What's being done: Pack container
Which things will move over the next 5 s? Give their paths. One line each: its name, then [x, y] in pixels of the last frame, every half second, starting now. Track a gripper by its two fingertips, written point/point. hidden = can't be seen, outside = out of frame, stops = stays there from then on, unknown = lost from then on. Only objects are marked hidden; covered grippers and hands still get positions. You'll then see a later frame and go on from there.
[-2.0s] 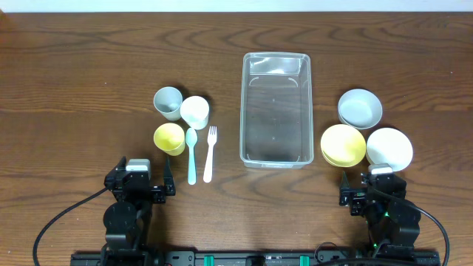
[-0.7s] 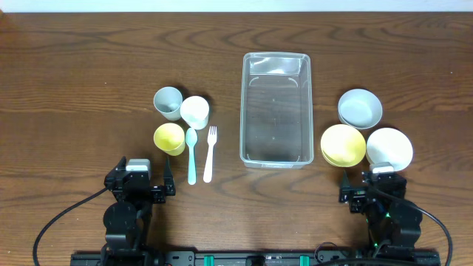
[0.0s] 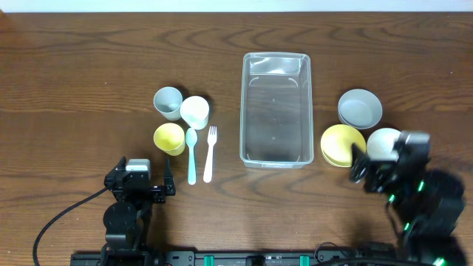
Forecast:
white bowl: [389, 149] [389, 149] [390, 150] [390, 154] [405, 112] [282, 72] [271, 78] [276, 87] stops
grey bowl: [360, 109] [360, 109] [360, 109] [360, 109] [360, 109] [360, 109] [360, 109] [360, 109] [360, 109] [361, 106] [353, 87]
robot's right gripper: [355, 143]/[397, 145] [395, 116]/[437, 130] [406, 148]/[434, 171] [401, 173]/[403, 176] [419, 125]/[419, 125] [299, 74]/[299, 74] [289, 81]/[292, 82] [293, 69]/[312, 73] [372, 83]/[395, 93] [371, 119]/[382, 125] [395, 87]/[395, 87]

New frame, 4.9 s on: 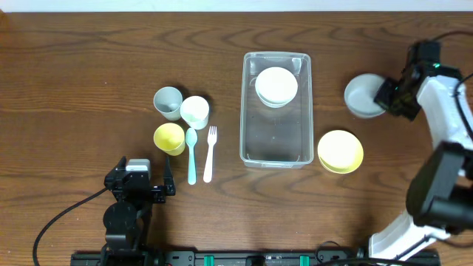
grey bowl: [367, 95] [297, 54] [280, 76] [275, 84] stops
yellow bowl: [340, 151] [340, 151] [340, 151] [340, 151] [340, 151] [334, 144] [329, 135] [336, 110] [315, 91] [277, 77] [272, 82]
robot's right gripper: [386, 104]/[386, 104] [314, 60]/[314, 60] [292, 80]/[292, 80] [295, 71]/[308, 74] [355, 112]/[374, 118] [346, 152]/[350, 153] [339, 149]/[354, 155] [347, 141]/[347, 141] [325, 66]/[325, 66] [287, 76]/[287, 76] [284, 85]/[301, 87]

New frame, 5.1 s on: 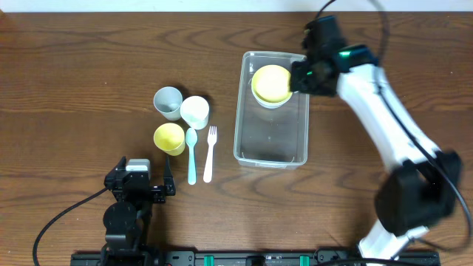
yellow cup: [169, 139] [169, 139] [169, 139] [169, 139] [169, 139] [169, 139] [195, 118] [222, 98] [254, 113] [263, 119] [260, 119]
robot's left gripper: [126, 158]/[165, 158] [125, 157]/[165, 157] [131, 154]/[170, 155] [133, 102]/[174, 101] [139, 130]/[176, 123] [145, 145]/[171, 138] [156, 156]/[157, 155] [195, 93]/[196, 93] [248, 113]/[249, 114] [240, 112]/[261, 118] [207, 77]/[241, 83]
robot's right gripper: [293, 81]/[310, 83] [378, 83]/[413, 105] [384, 84]/[418, 107] stops

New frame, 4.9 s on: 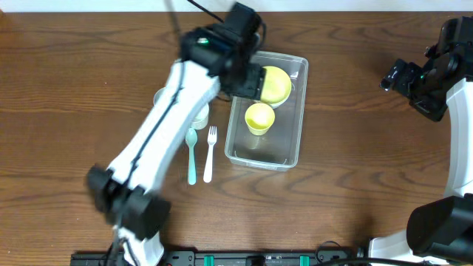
grey cup: [169, 103] [169, 103] [169, 103] [167, 102] [194, 96] [246, 98] [260, 116] stops
white cup: [195, 112] [195, 112] [195, 112] [197, 113] [198, 114] [198, 114] hidden [198, 114] [198, 108] [198, 93] [236, 92]
robot's left gripper: [227, 82]/[255, 88] [143, 92]/[175, 89] [146, 111]/[164, 107] [159, 107]/[160, 107] [160, 83]/[161, 83] [244, 102]/[244, 102] [236, 109]/[251, 116] [193, 85]/[219, 92] [168, 116]/[190, 116] [181, 116]/[182, 116] [224, 88]/[224, 88]

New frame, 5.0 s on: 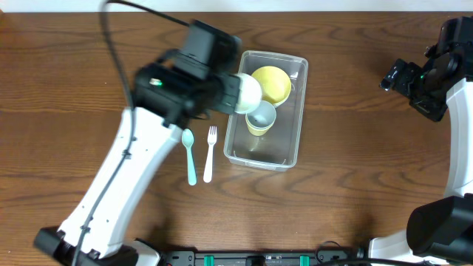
white cup: [242, 94] [254, 110] [259, 115] [259, 114] [259, 115] [259, 115] [259, 115] [259, 115] [259, 115] hidden hidden
light blue spoon: [189, 157] [189, 157] [189, 157] [189, 157] [189, 157] [189, 157] [185, 157] [192, 146] [231, 116] [280, 137] [283, 139]
robot's left gripper: [228, 90]/[229, 90] [242, 110]/[243, 111] [231, 110]/[253, 119] [179, 102]/[212, 109] [167, 145]/[190, 146] [173, 159]/[194, 159] [183, 157]/[188, 157] [182, 141]/[185, 141] [249, 114]/[252, 115] [282, 136]/[284, 137] [289, 132]/[291, 133]

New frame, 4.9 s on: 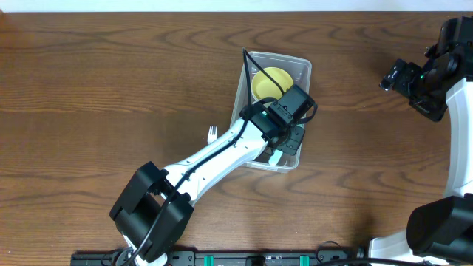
white fork: [210, 154] [210, 154] [210, 154] [210, 154] [210, 154] [208, 155] [205, 132] [230, 123] [274, 133] [284, 138] [279, 138]
robot's left gripper: [287, 136]/[289, 137] [288, 129]/[290, 129] [267, 108]/[293, 117] [177, 120]/[204, 122] [188, 153]/[210, 156] [199, 153]/[210, 155] [201, 146]/[203, 147] [248, 103]/[250, 104] [291, 136]/[293, 137] [280, 128]/[302, 138] [229, 115]/[244, 120]

